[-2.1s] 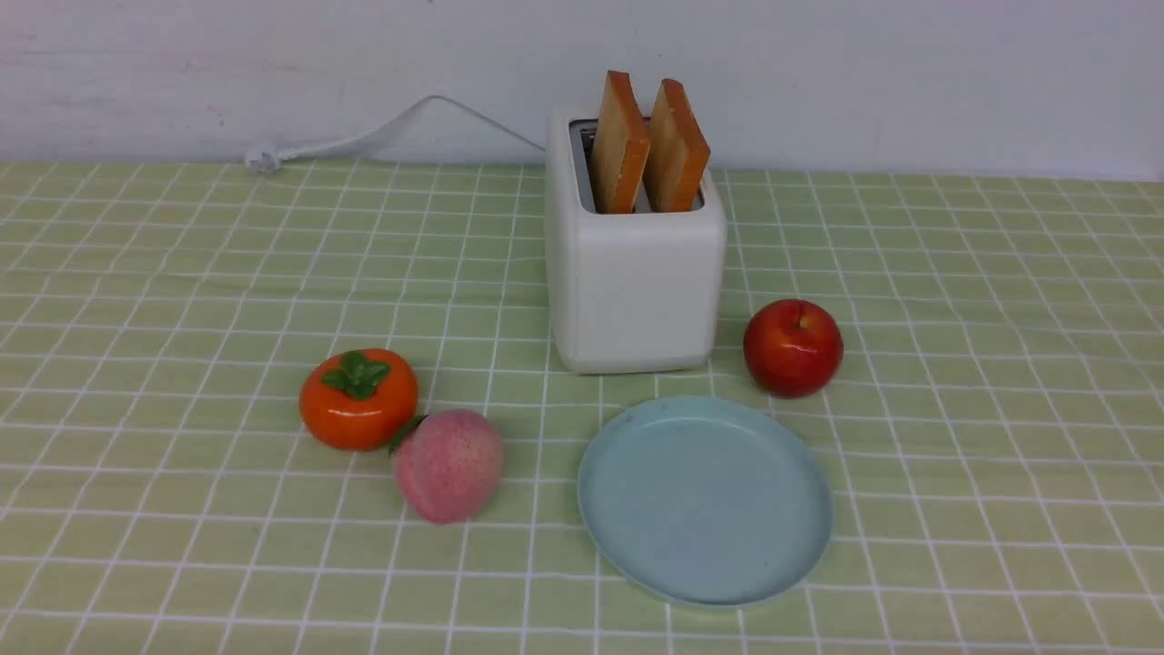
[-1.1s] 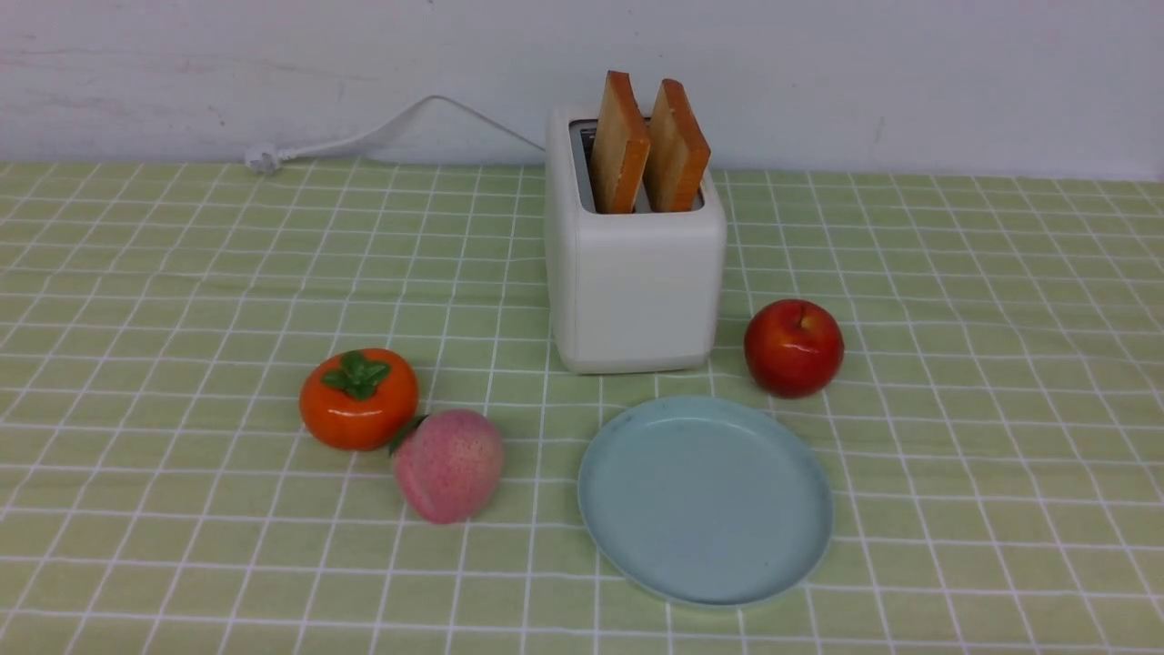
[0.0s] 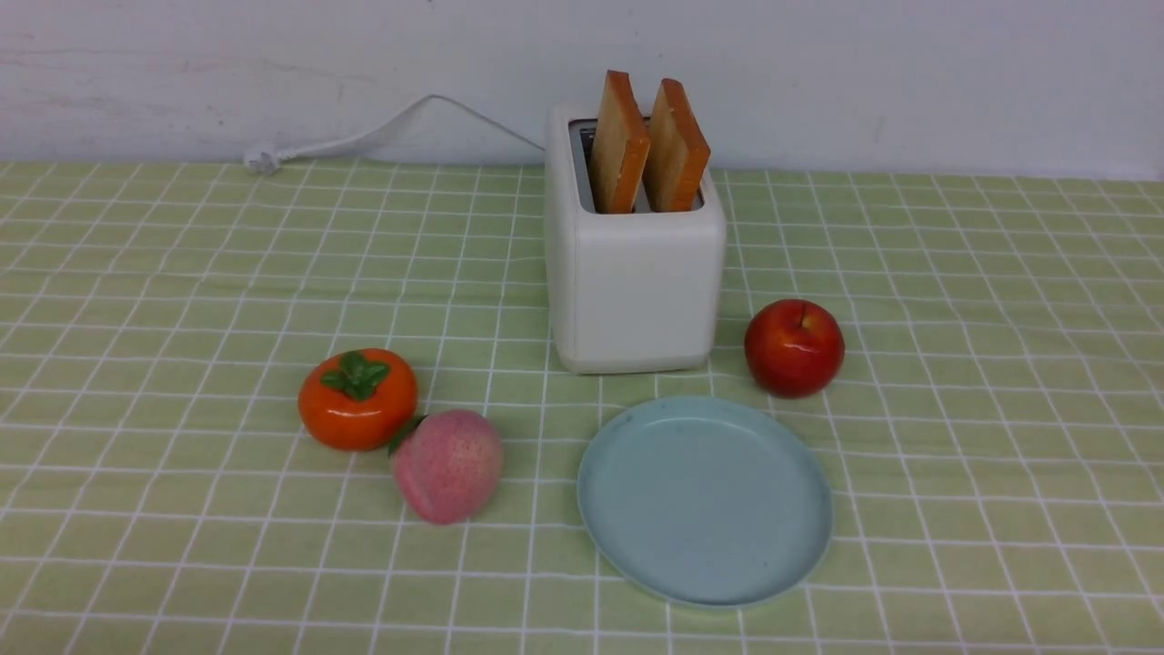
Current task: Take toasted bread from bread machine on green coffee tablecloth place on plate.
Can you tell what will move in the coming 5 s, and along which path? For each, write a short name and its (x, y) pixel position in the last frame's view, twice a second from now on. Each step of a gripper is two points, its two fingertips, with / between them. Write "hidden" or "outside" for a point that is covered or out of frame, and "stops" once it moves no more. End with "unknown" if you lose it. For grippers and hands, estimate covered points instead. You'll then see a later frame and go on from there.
slice of toast: (620, 151) (620, 151) (620, 151) (620, 151) (620, 151) (618, 151) (628, 124) (647, 80) (701, 200) (758, 433) (737, 464)
robot's left gripper: outside outside (129, 230)/(129, 230) (579, 166)/(582, 166) (625, 147)/(690, 155) (616, 139)/(672, 151) (616, 139)/(638, 144) outside (710, 168)/(728, 170) (749, 383)/(764, 382) (704, 415)/(740, 417)

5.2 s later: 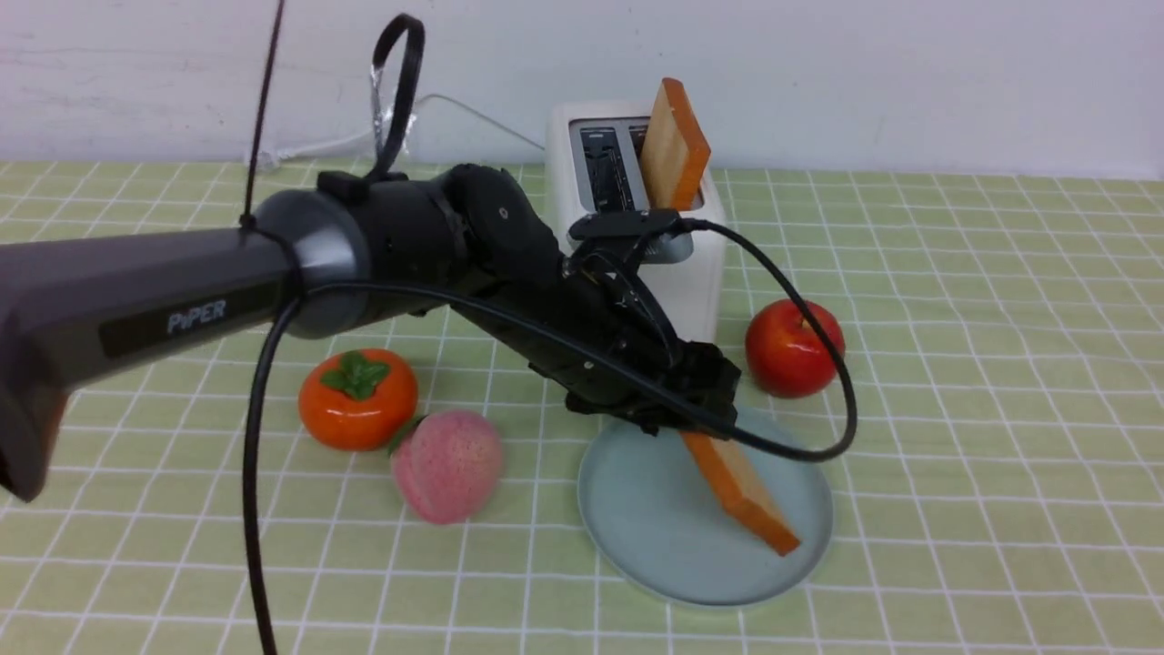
slice of toast: (729, 477) (713, 488) (698, 499) (691, 504) (691, 504) (691, 504) (691, 504) (691, 504) (691, 504) (702, 504) (702, 504)
slice of toast: (675, 155) (675, 155) (675, 155) (675, 155) (675, 155) (674, 151) (674, 109) (754, 192) (719, 374) (672, 457) (691, 486)
robot's left gripper: (666, 415)/(731, 425) (579, 401)/(612, 408) (398, 356)/(398, 356) (147, 545)/(147, 545) (189, 560)/(189, 560) (189, 560)/(189, 560) (189, 560)/(189, 560) (190, 562)/(190, 562) stops
robot's right gripper: outside outside (1091, 465)/(1094, 464) (819, 259)/(823, 258) (690, 142)/(731, 136) (672, 156)/(716, 153) (684, 127)/(700, 128) (773, 12)/(792, 8) (718, 366)/(733, 363) (698, 397)/(712, 399) (756, 332)/(812, 325)

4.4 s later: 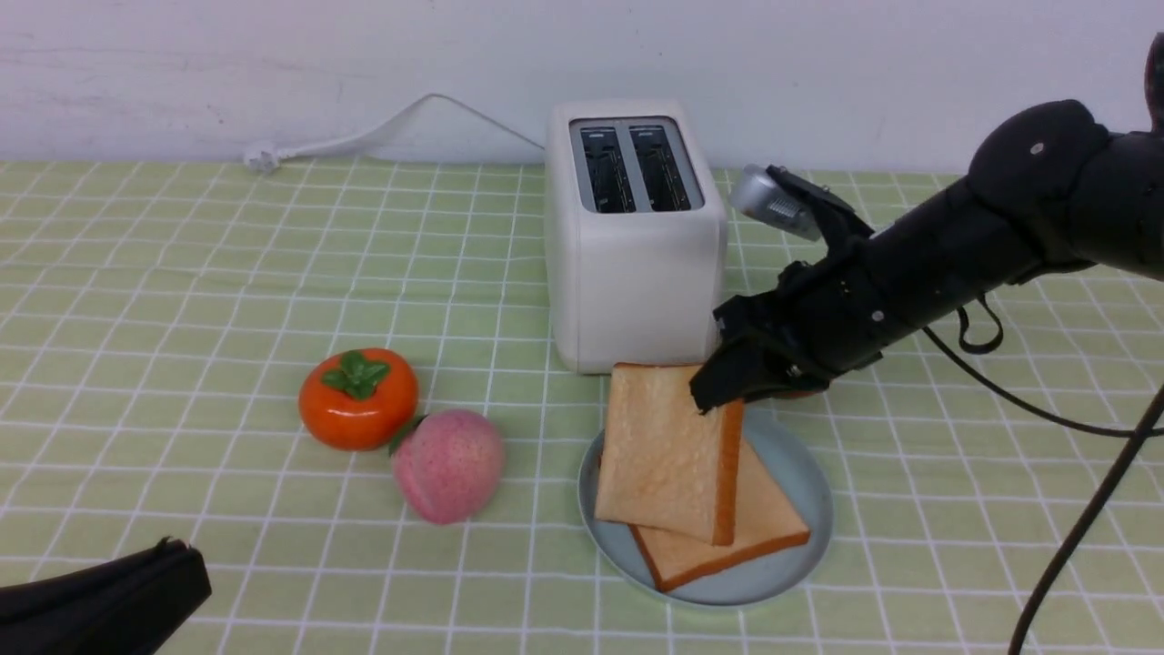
slice of toast: (669, 453) (689, 482) stops
robot's left gripper: (194, 568)/(195, 568) (194, 568)/(195, 568) (197, 574)/(197, 574) (177, 592)/(178, 592) (178, 594)/(179, 594) (179, 595)/(180, 596) (180, 599)/(182, 601) (179, 598)/(183, 602) (174, 588)/(179, 592) (33, 643)/(33, 643) outside
robot's right gripper: (696, 394)/(709, 396) (731, 358)/(783, 354) (1053, 320)/(1064, 317) outside outside outside outside stops

